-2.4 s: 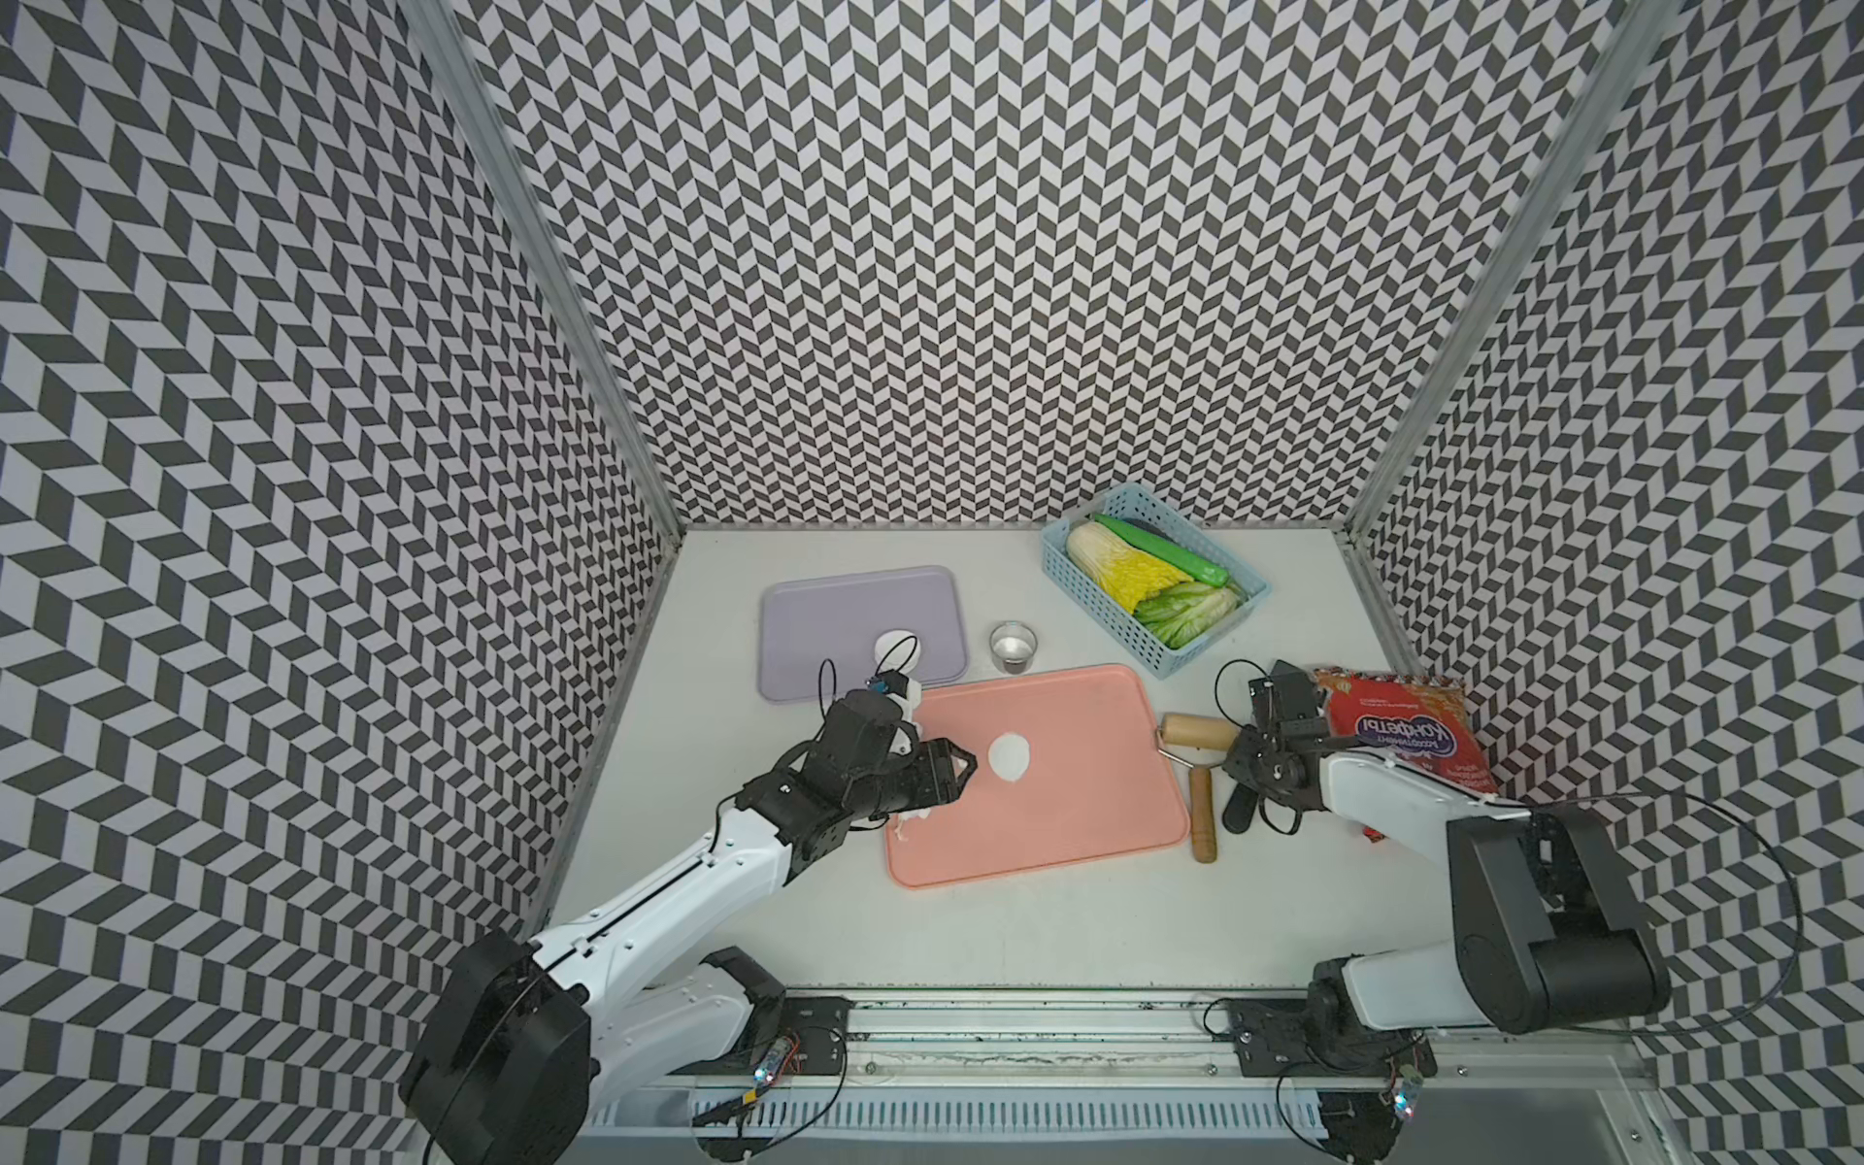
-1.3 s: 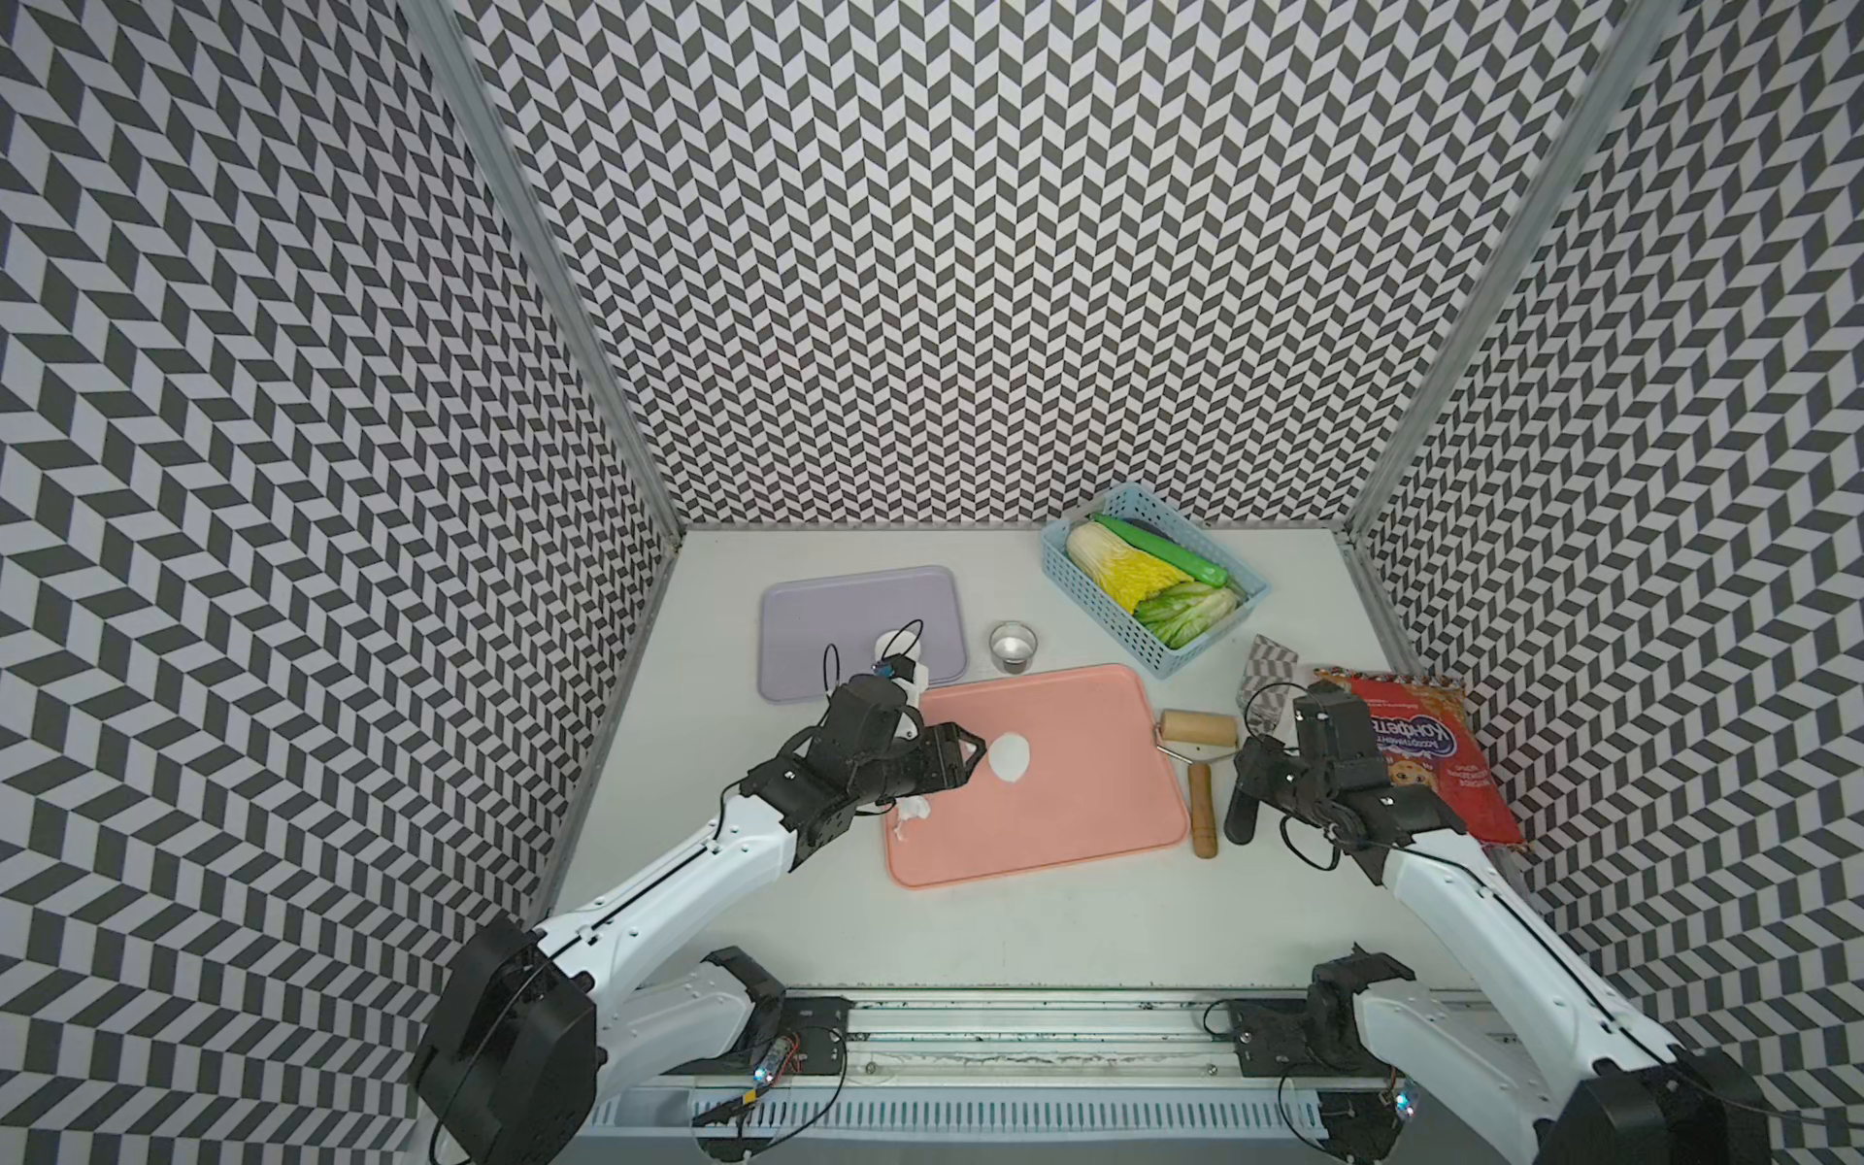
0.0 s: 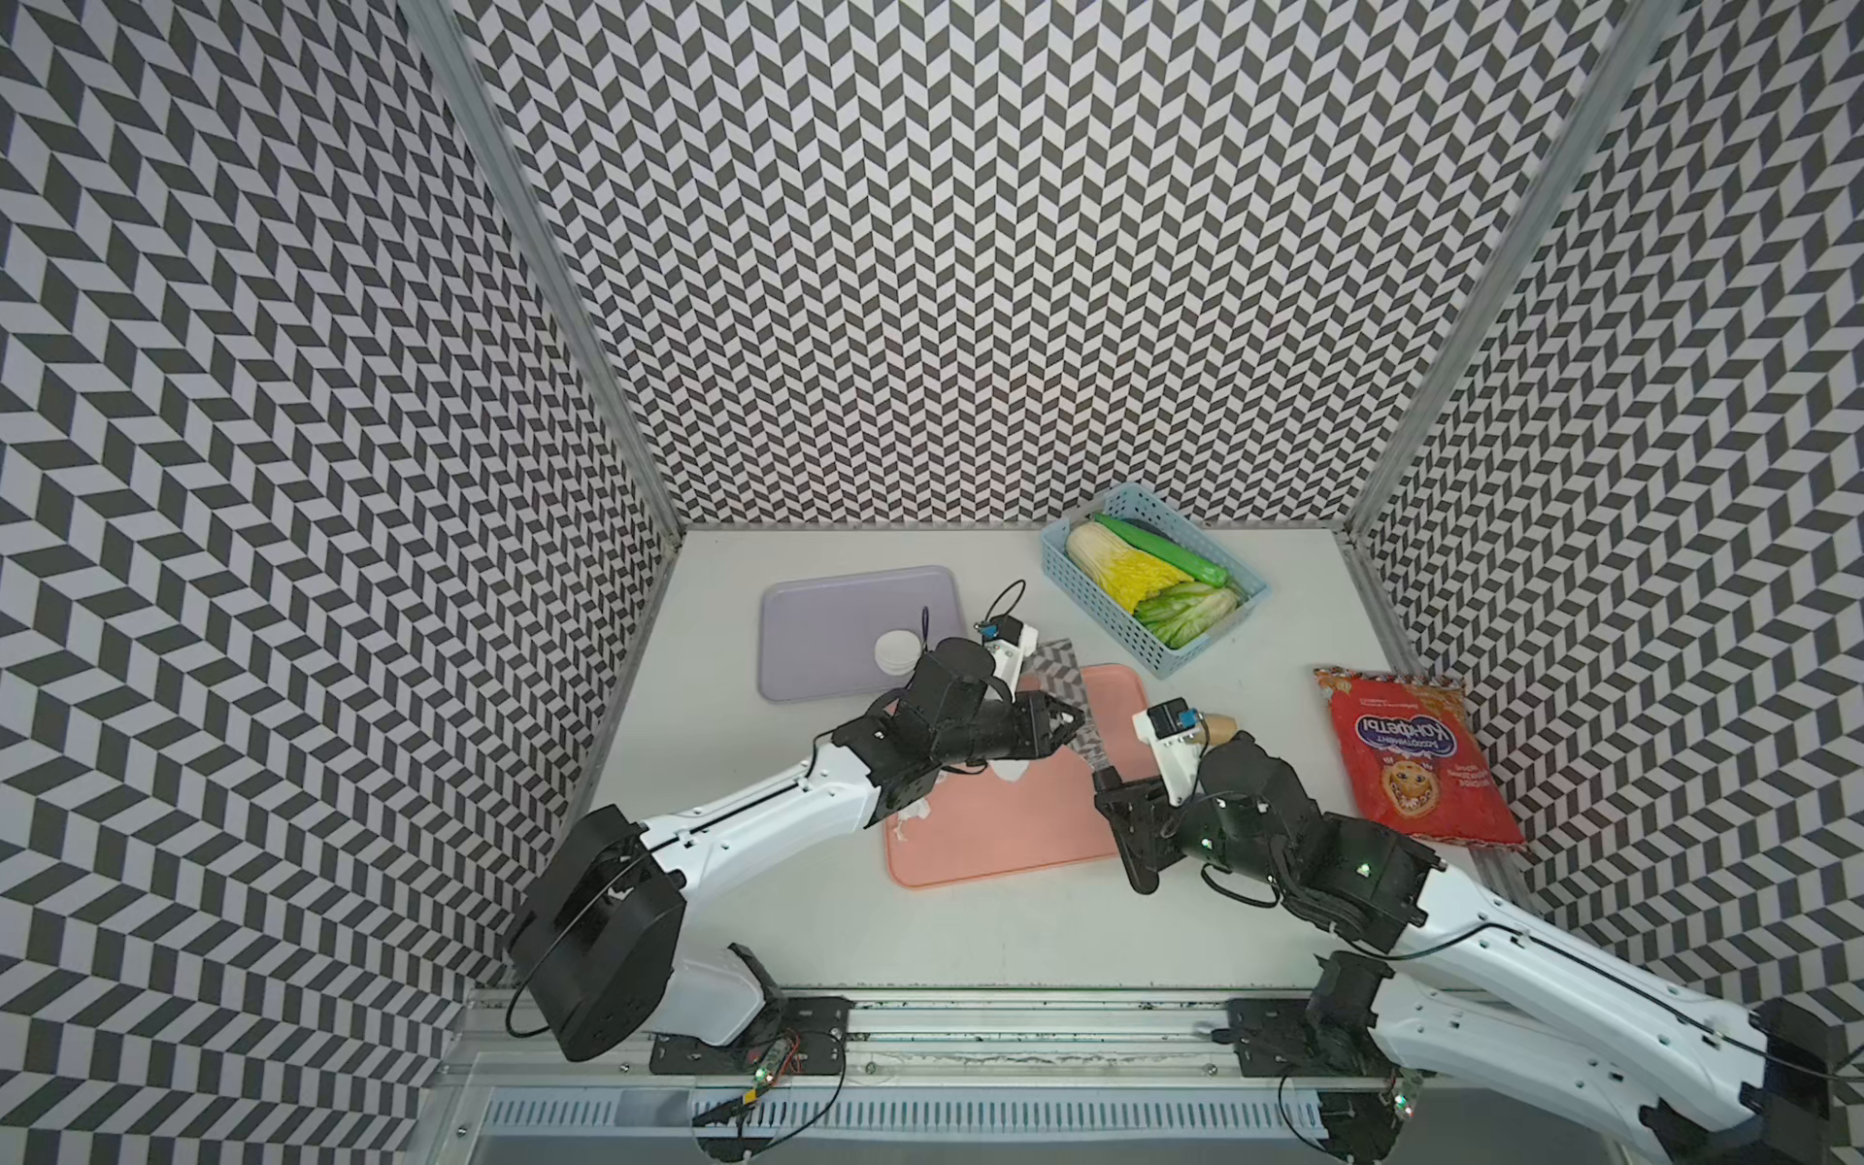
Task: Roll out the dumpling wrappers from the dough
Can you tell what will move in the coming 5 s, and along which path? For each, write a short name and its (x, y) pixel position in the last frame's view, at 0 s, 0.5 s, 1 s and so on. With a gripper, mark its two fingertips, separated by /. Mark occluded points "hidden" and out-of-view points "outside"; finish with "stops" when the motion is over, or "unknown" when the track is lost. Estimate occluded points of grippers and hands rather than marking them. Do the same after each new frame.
metal spatula with black handle: (1095, 754) (1097, 754) (1102, 756) (1109, 772) (1117, 798) (1118, 818) (1107, 839) (1102, 861) (1096, 873) (1089, 871) (1106, 877)
robot's left gripper: (1072, 718)/(1085, 717) (1083, 715)/(1084, 715) (1071, 715)/(1073, 715) (989, 703)/(1021, 693) (861, 782)/(900, 761) (857, 795)/(884, 782) (865, 791)/(882, 783) (888, 802)/(894, 800) (893, 807)/(896, 806) stops
robot's right gripper: (1098, 800)/(1115, 792) (1089, 805)/(1118, 792) (1094, 809)/(1113, 801) (1122, 808)/(1144, 802) (1133, 830)/(1155, 824) (1129, 854)/(1149, 847) (1119, 875)/(1140, 867) (1115, 886)/(1137, 877) (1107, 900)/(1130, 888) (1098, 900)/(1121, 887) (1116, 898)/(1139, 885)

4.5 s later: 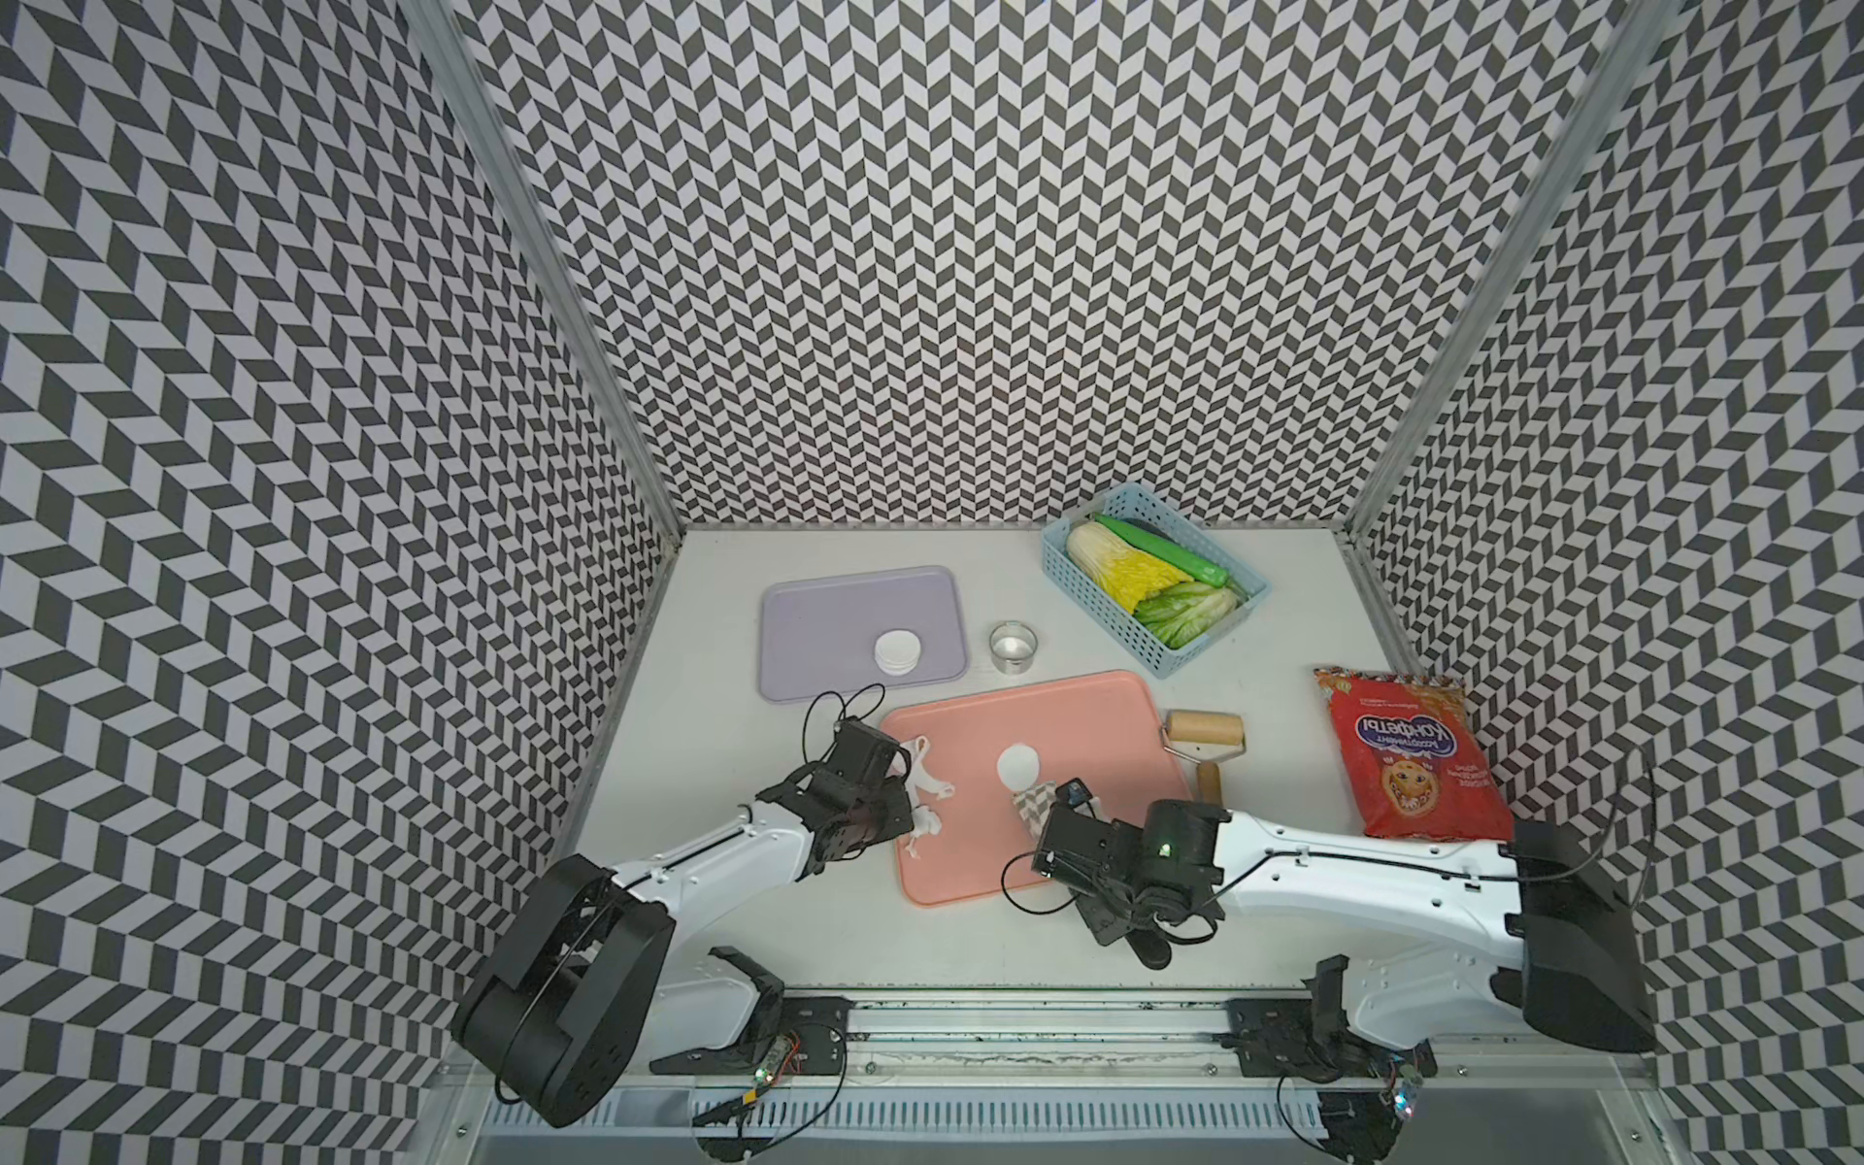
robot's right gripper: (1098, 900)/(1121, 887) (1116, 898)/(1139, 885) (1105, 904)/(1126, 888) (1101, 898)/(1120, 881) (1093, 879)/(1112, 864) (1126, 852)/(1129, 851) (1095, 866)/(1175, 837) (1121, 906)/(1180, 890) (1102, 925)/(1147, 908) (1106, 922)/(1127, 912) (1096, 880)/(1118, 868)

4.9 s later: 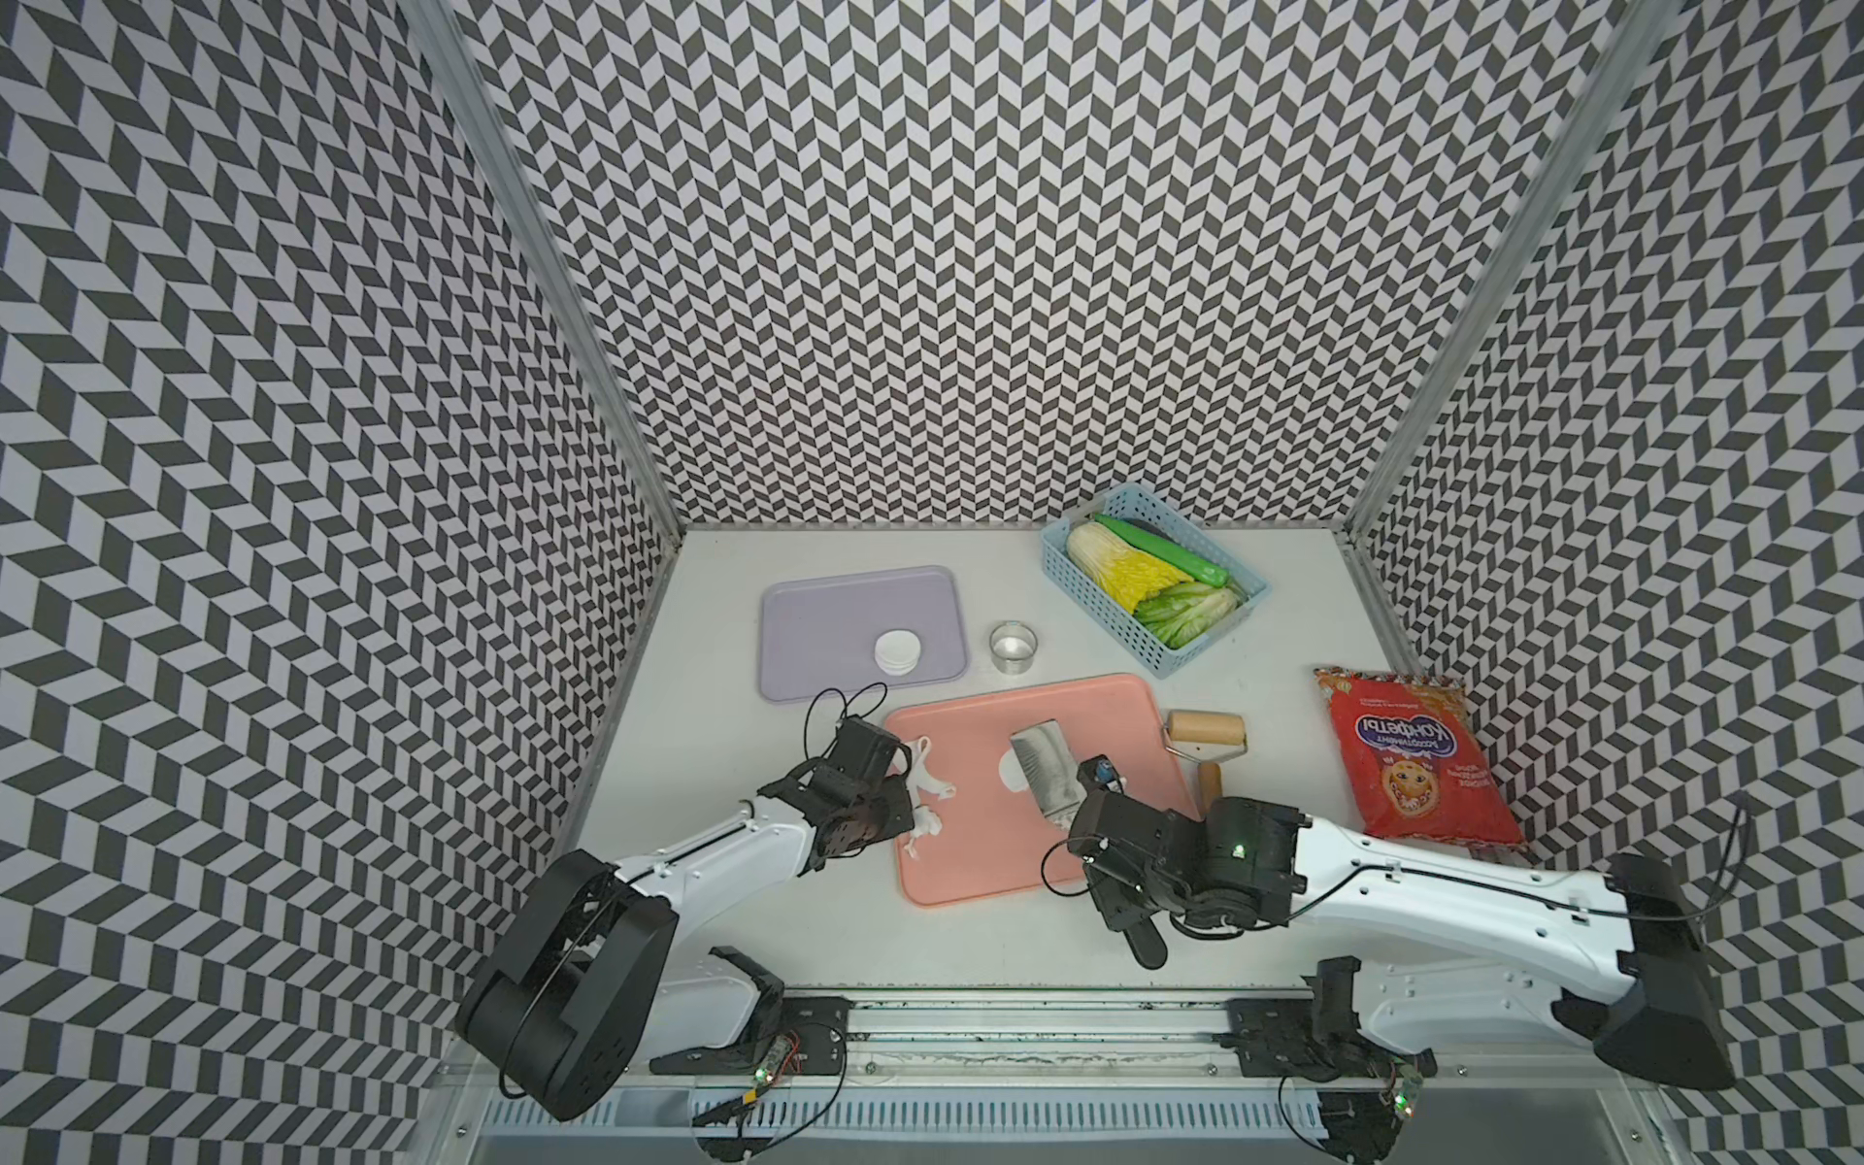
metal spatula with black handle: (1089, 836) (1113, 853) (1104, 862) (1100, 856) (1099, 842) (1098, 828) (1096, 822) (1089, 818) (1048, 757) (970, 714) (957, 704)
round white dough wrapper: (1019, 769) (1022, 769) (1022, 769) (1025, 765) (1029, 758) (1034, 749) (1036, 741) (1028, 737) (993, 670) (914, 638) hidden
robot's left gripper: (895, 812)/(898, 811) (898, 811)/(901, 810) (899, 811)/(902, 810) (900, 811)/(903, 811) (900, 811)/(903, 810) (900, 811)/(903, 810) (900, 812)/(903, 811) (890, 800)/(920, 791) (844, 737)/(898, 717) (799, 646)/(863, 616) (828, 646)/(889, 623)
robot's right gripper: (1095, 879)/(1117, 869) (1122, 891)/(1142, 878) (1120, 913)/(1139, 899) (1107, 885)/(1125, 872) (1103, 867)/(1122, 855) (1104, 861)/(1124, 850) (1103, 856)/(1123, 844) (1097, 853)/(1117, 841) (1056, 791)/(1077, 779) (982, 741)/(1000, 729) (955, 717)/(973, 704)

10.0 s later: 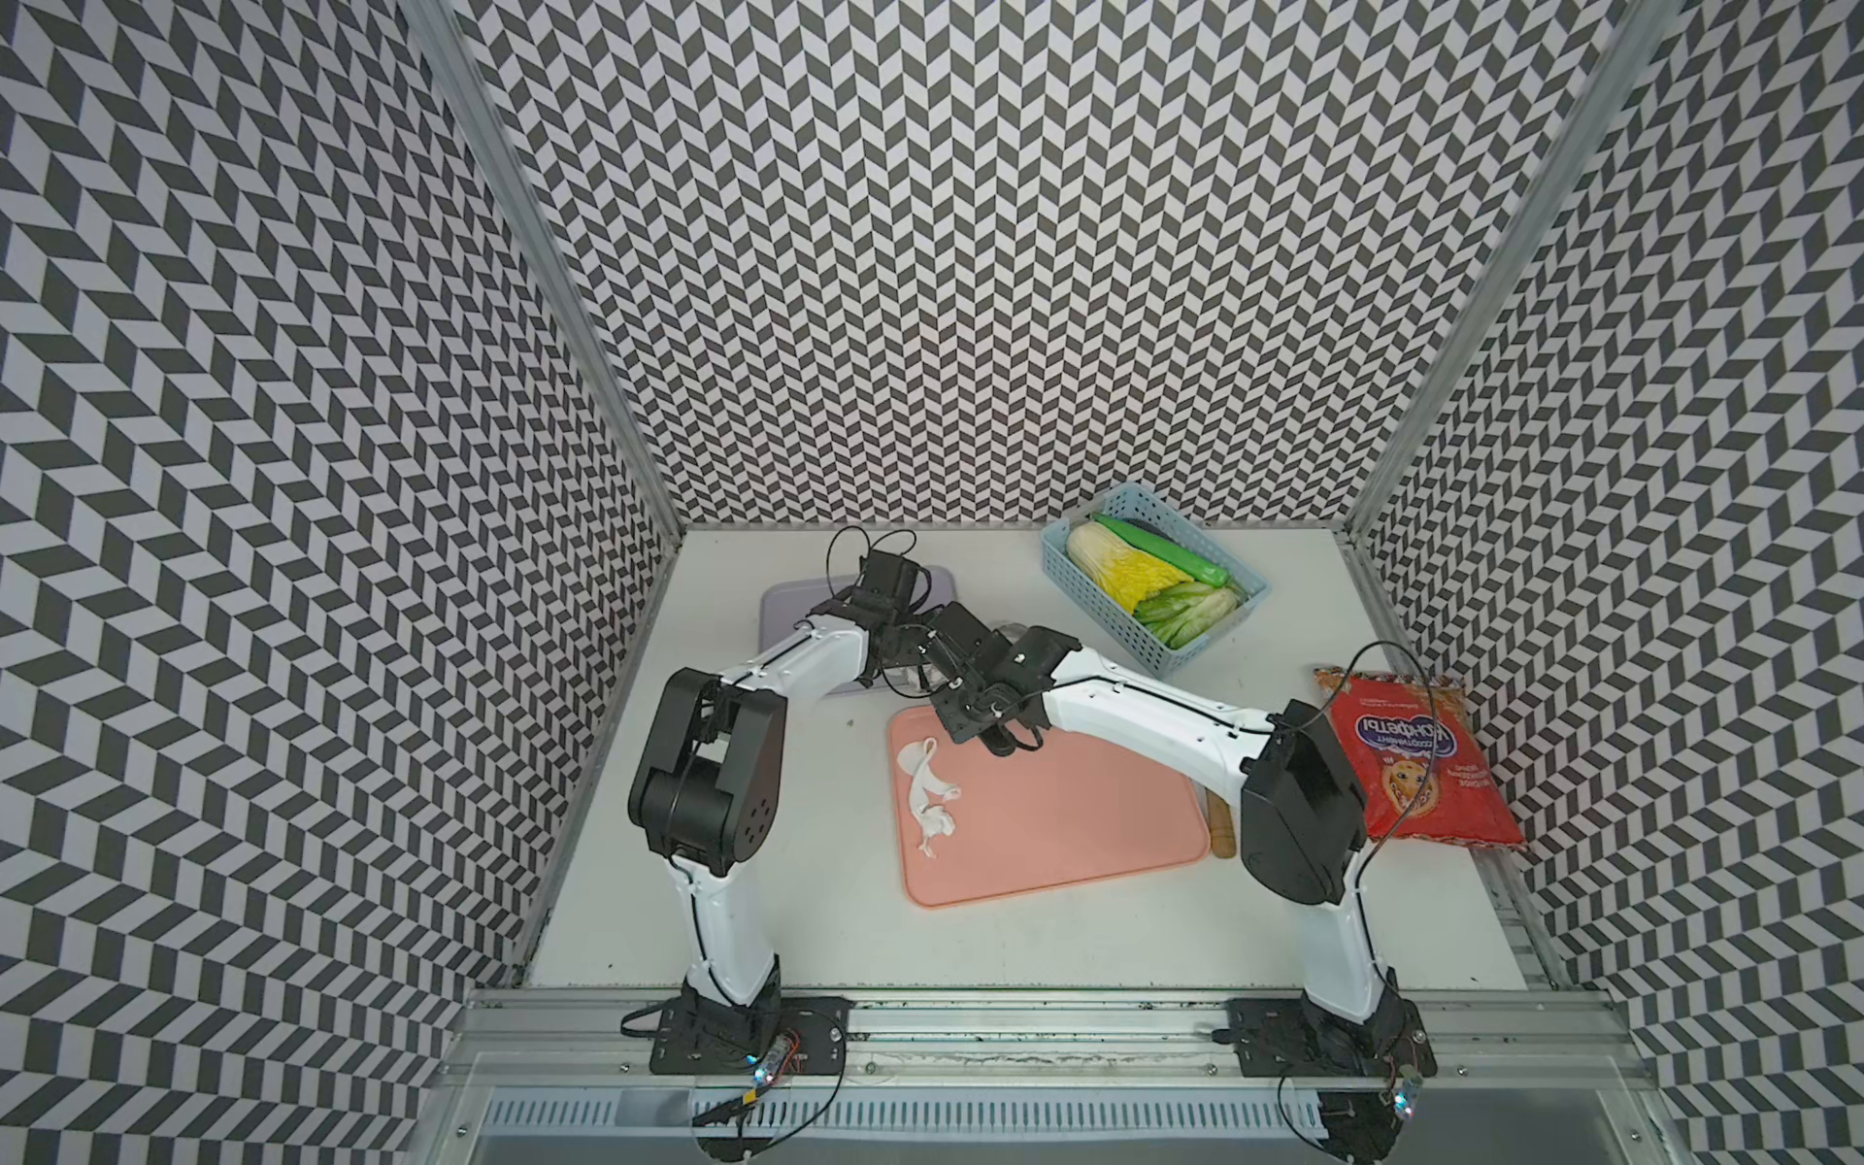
metal spatula with black handle: (941, 690) (958, 716) (961, 719) (961, 719) (961, 719) (961, 719) (962, 720) (965, 723) (974, 722) stops
robot's left gripper: (851, 648)/(912, 640) (857, 644)/(920, 636) (857, 644)/(920, 636) (846, 640)/(910, 631) (838, 633)/(902, 623) (836, 633)/(900, 623) (837, 633)/(901, 623) (834, 633)/(898, 622) (828, 633)/(892, 621) (819, 620)/(882, 607) (811, 618)/(874, 604)
robot's right gripper: (957, 703)/(975, 692) (965, 691)/(970, 688) (968, 687)/(971, 686) (962, 685)/(971, 681) (973, 728)/(1006, 712) (964, 744)/(999, 724) (967, 760)/(999, 740) (972, 753)/(989, 742) (988, 758)/(1005, 747) stops

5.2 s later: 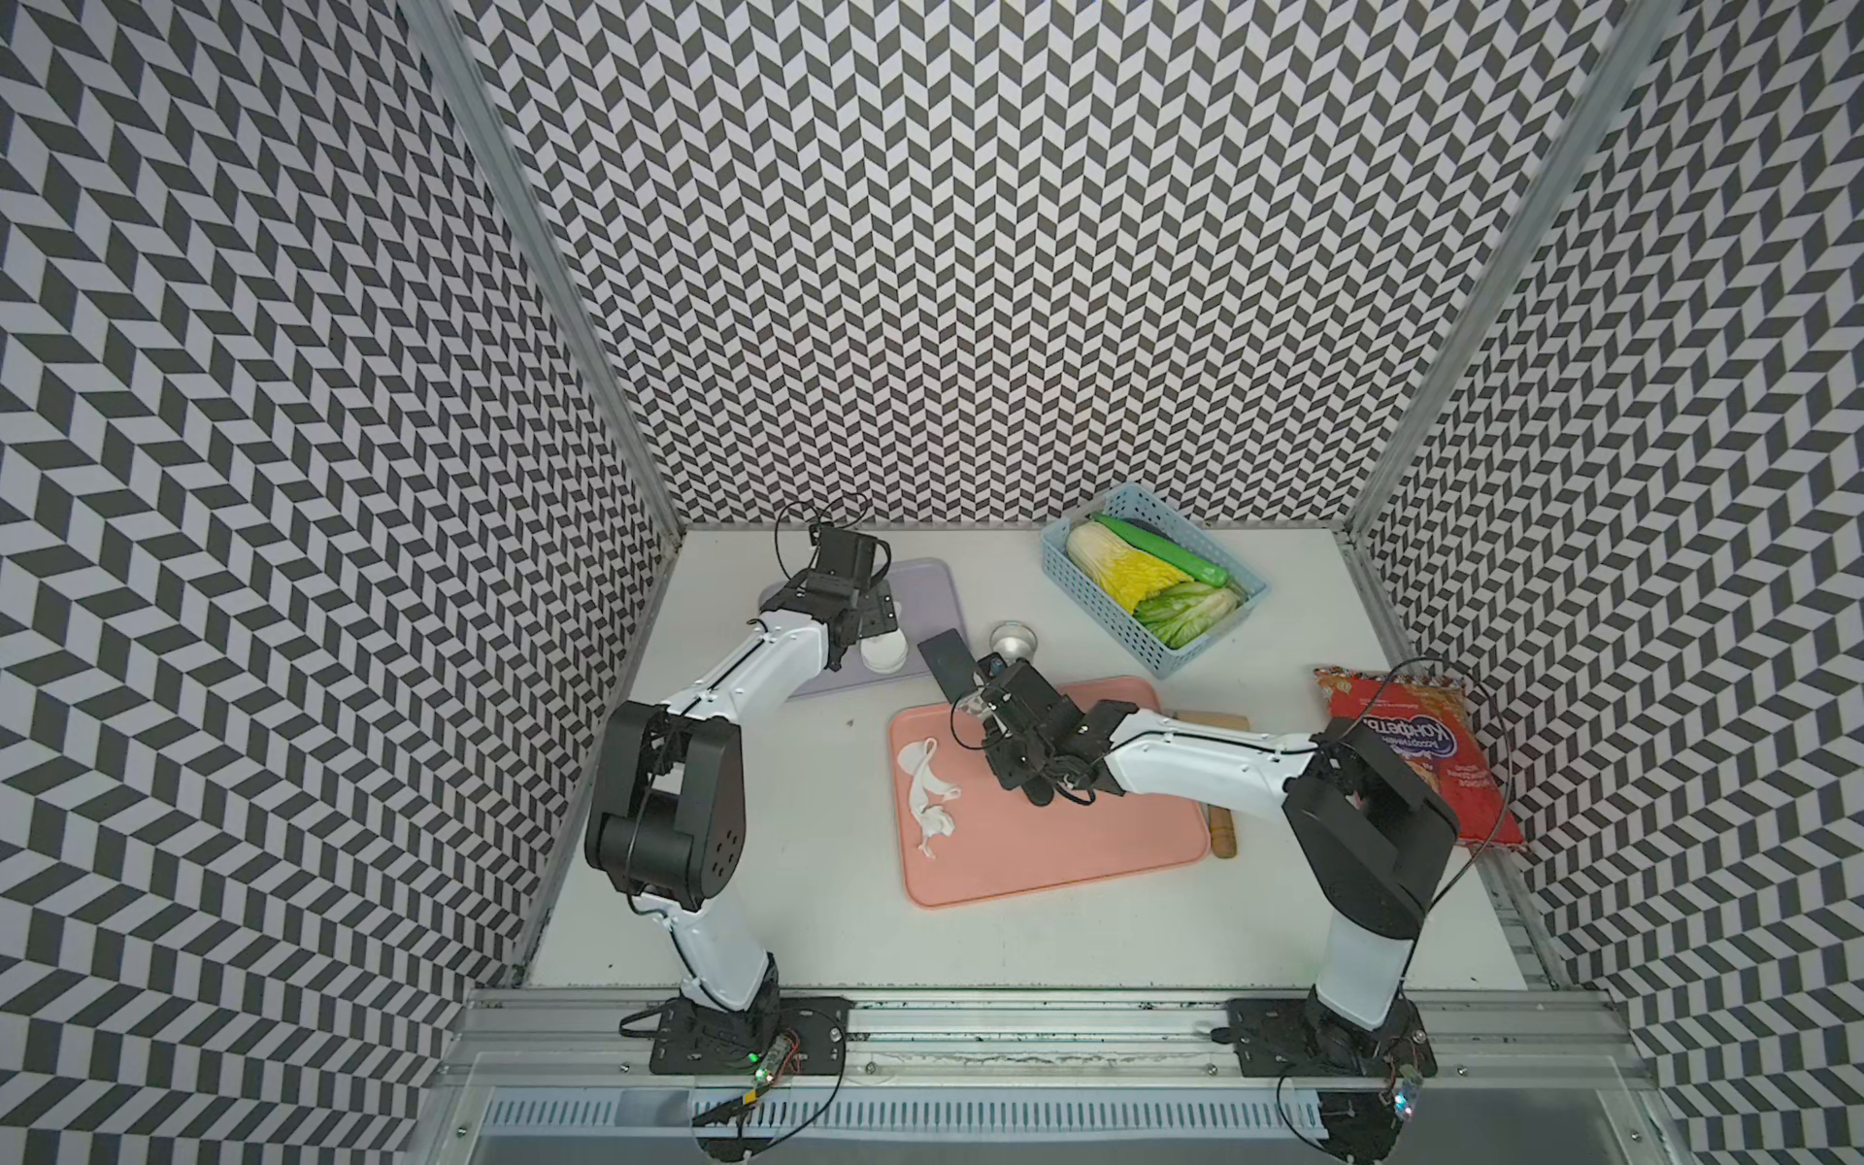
metal spatula with black handle: (984, 716) (987, 719) (999, 710) (1058, 711) (1170, 741) (1261, 781) (1276, 813) (1264, 824) stops
robot's left gripper: (810, 618)/(873, 603) (812, 632)/(875, 619) (813, 630)/(876, 616) (817, 635)/(883, 616) (876, 705)/(945, 695) (883, 733)/(950, 724) (884, 741)/(951, 731) (876, 739)/(947, 728) (787, 662)/(860, 637) (702, 676)/(775, 653) (728, 686)/(801, 670)
robot's right gripper: (993, 745)/(1011, 735) (994, 747)/(1013, 737) (995, 737)/(1014, 727) (1043, 735)/(1064, 730) (1186, 764)/(1209, 771) (1238, 800)/(1259, 814) (1244, 833)/(1263, 850) (1221, 804)/(1265, 840) (1189, 671)/(1254, 710) (1258, 659)/(1336, 694) (1273, 666)/(1351, 694)

